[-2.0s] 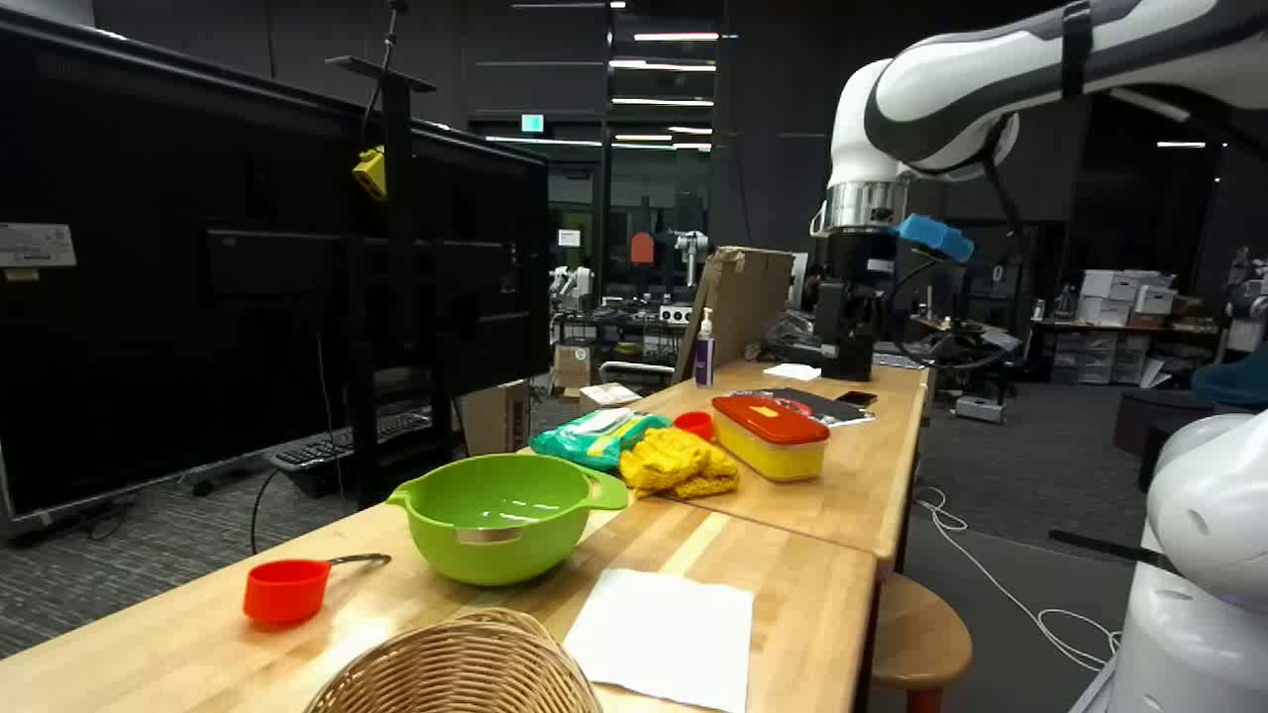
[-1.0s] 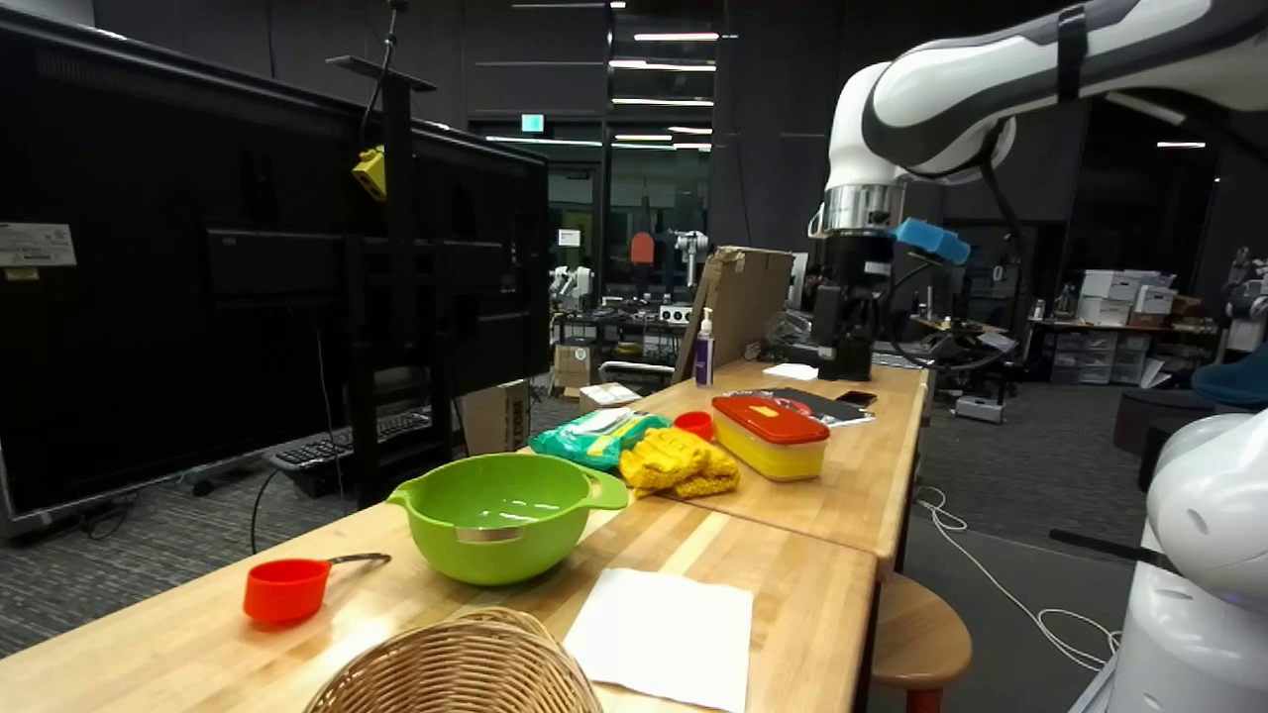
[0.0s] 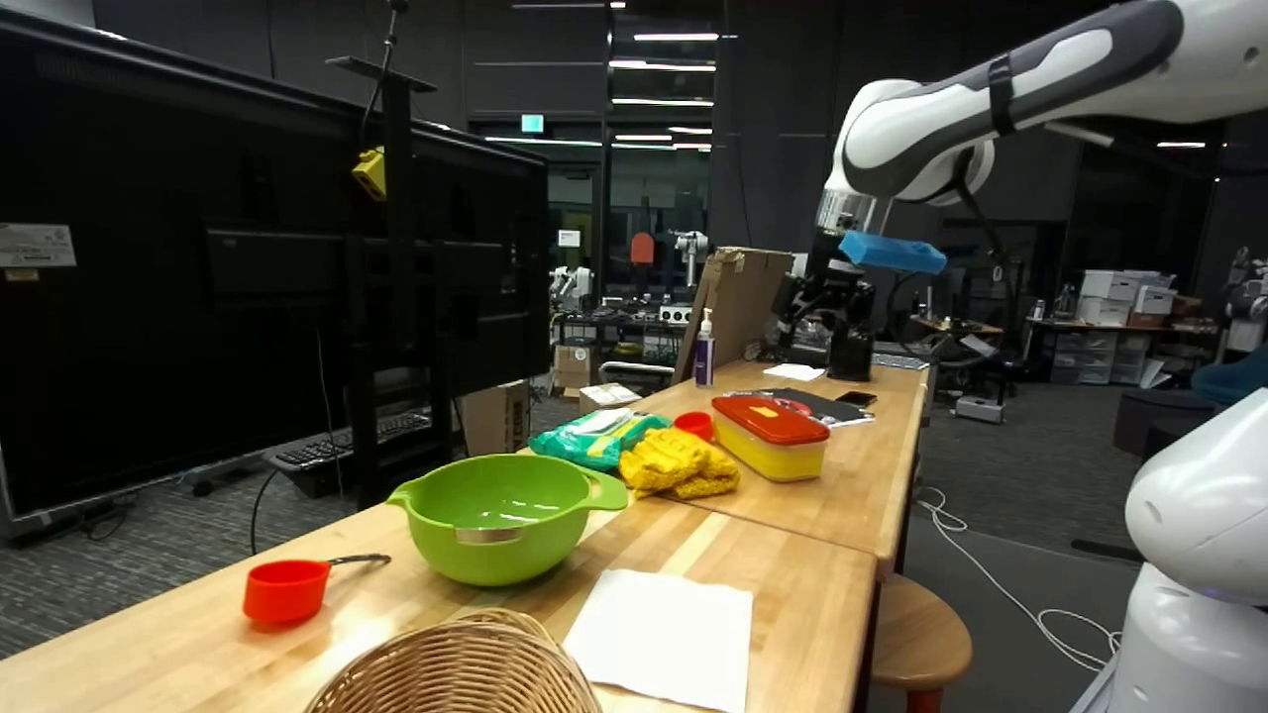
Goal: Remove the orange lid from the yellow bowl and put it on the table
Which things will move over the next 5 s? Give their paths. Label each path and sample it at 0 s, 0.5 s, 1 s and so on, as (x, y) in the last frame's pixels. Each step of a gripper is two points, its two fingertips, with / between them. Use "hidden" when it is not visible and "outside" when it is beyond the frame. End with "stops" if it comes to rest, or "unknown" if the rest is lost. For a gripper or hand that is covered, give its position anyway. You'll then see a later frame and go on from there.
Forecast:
gripper: (834, 348)/(787, 346) (768, 372)/(716, 352) (748, 408)/(695, 379) (787, 423)/(726, 395) (825, 429)/(762, 402) (796, 394)/(744, 357) (779, 398)/(731, 358) (789, 420)/(736, 381) (782, 431)/(733, 392) (773, 430)/(727, 389) (767, 424)/(723, 383)

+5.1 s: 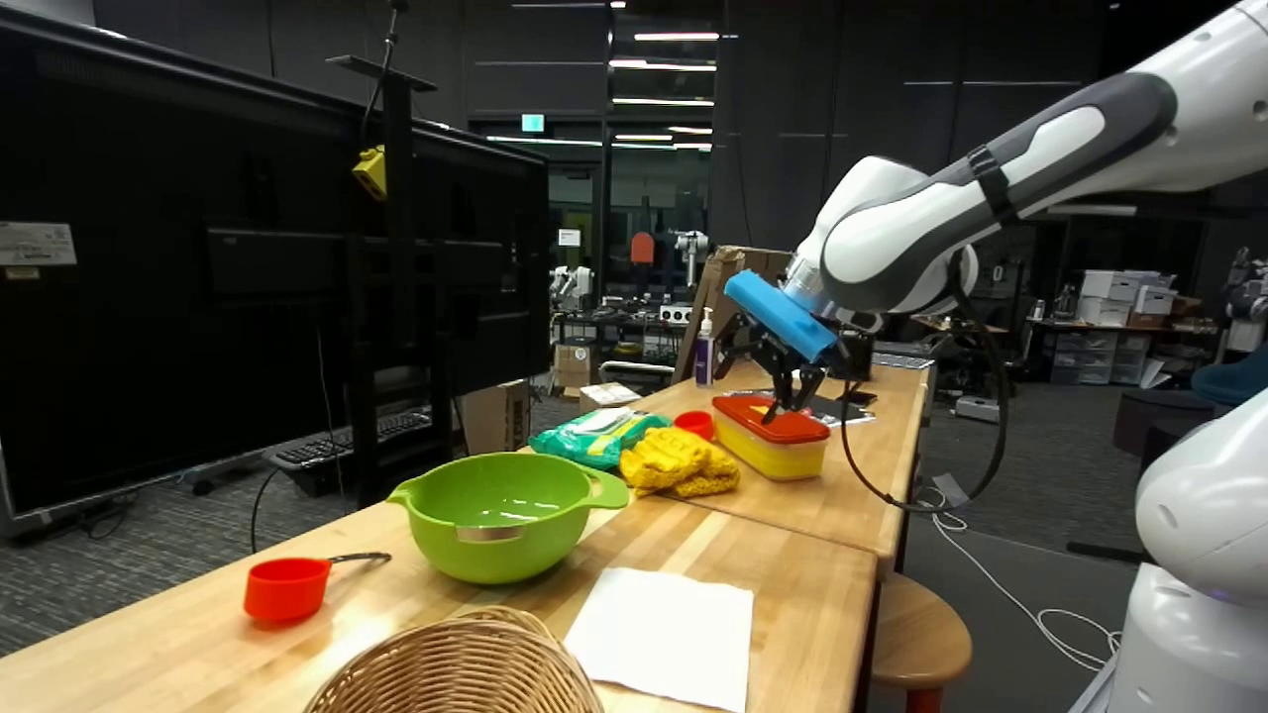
gripper: (764, 419)/(720, 379) (766, 419)/(723, 382) (818, 446)/(769, 411) (825, 410)/(782, 373) (825, 419)/(782, 383) (808, 447)/(767, 411) (794, 469)/(756, 433) (788, 464)/(754, 425) (787, 456)/(754, 415) (789, 450)/(758, 408) (777, 446)/(753, 400)

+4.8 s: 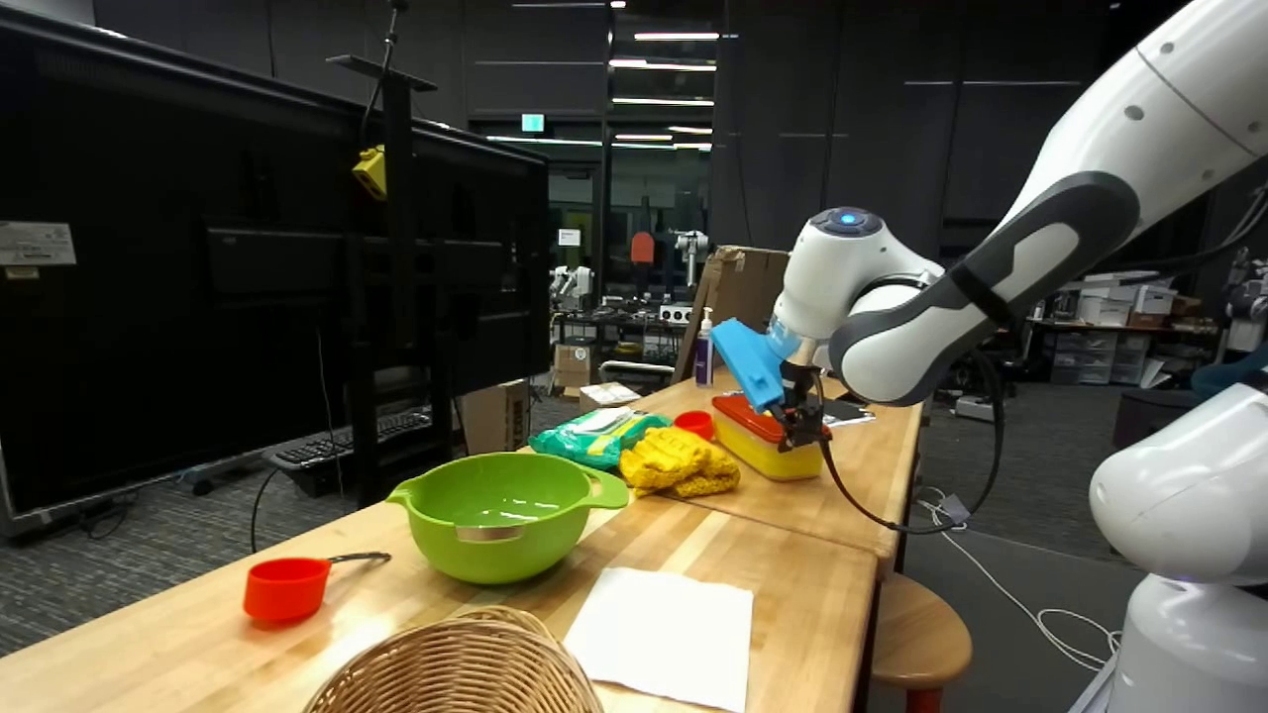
gripper: (783, 446)/(756, 402) (767, 455)/(748, 407) (761, 468)/(750, 417) (780, 472)/(769, 419) (794, 465)/(782, 412) (798, 463)/(786, 410) (806, 451)/(792, 399) (818, 436)/(801, 385) (810, 432)/(794, 382) (789, 444)/(774, 394) (789, 459)/(773, 410)

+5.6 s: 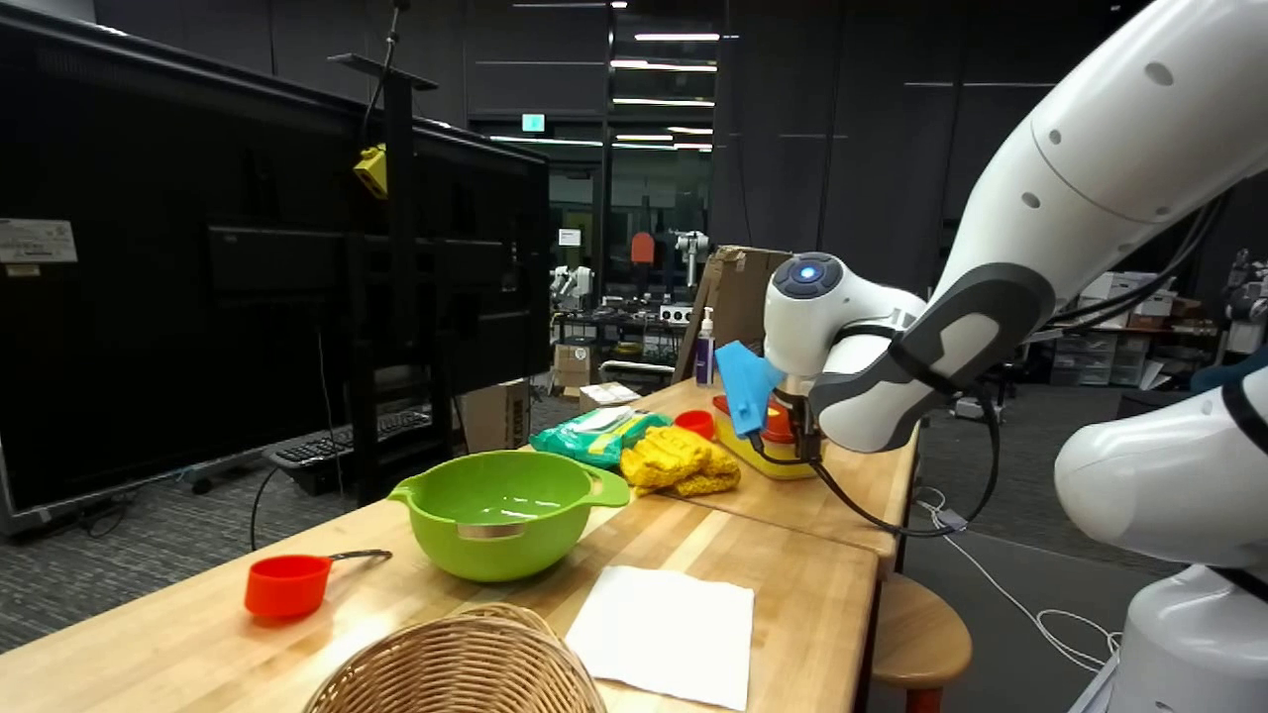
orange lid: (769, 418) (769, 414) (769, 412) (770, 408) (772, 404) (774, 397) (780, 380) (787, 364) (785, 352) (761, 343) (735, 365)
gripper: (801, 451)/(784, 404) (806, 445)/(789, 399) (808, 441)/(791, 395) (795, 421)/(776, 374) (787, 408)/(775, 377) (793, 388)/(790, 379) (809, 359)/(807, 352) (820, 340)/(818, 333) (818, 321)/(814, 314) (787, 309)/(782, 302) (766, 337)/(762, 330)

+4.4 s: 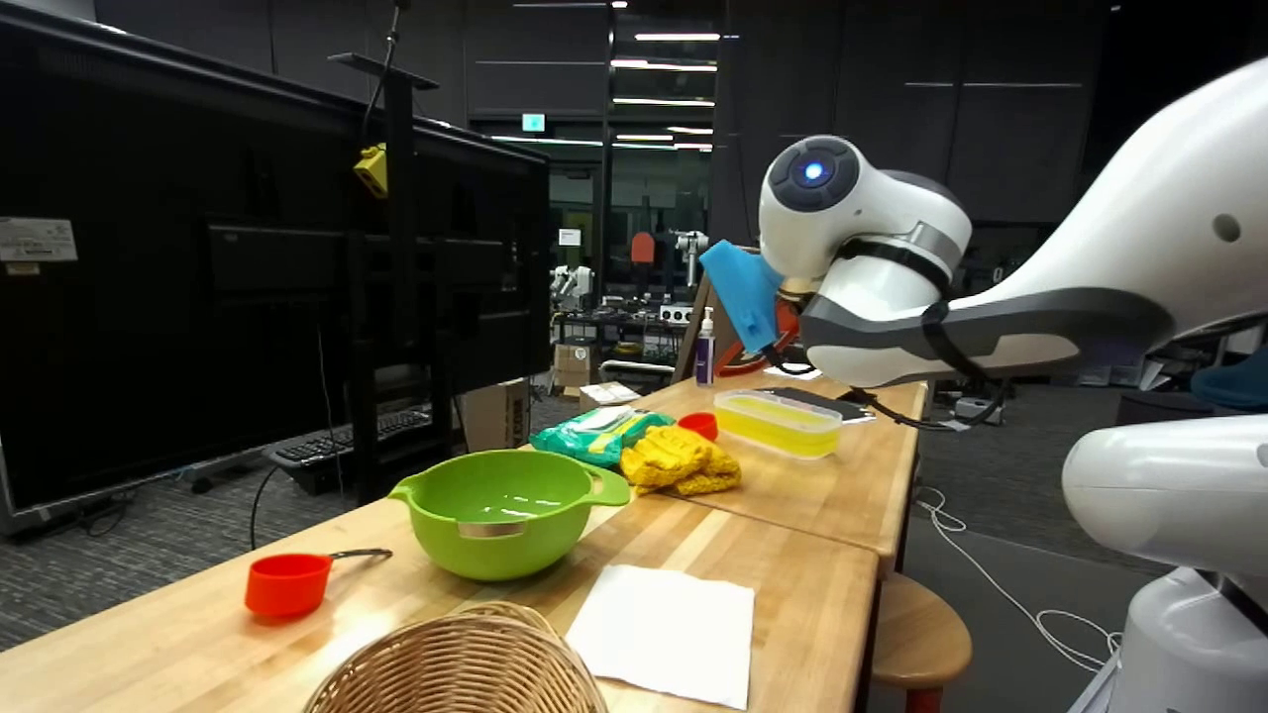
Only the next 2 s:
orange lid: (767, 339) (740, 361) (738, 394) (748, 433) (759, 471)
gripper: (795, 308)/(790, 301) (768, 331)/(764, 323) (755, 362)/(751, 354) (730, 390)/(718, 367) (706, 391)/(672, 344)

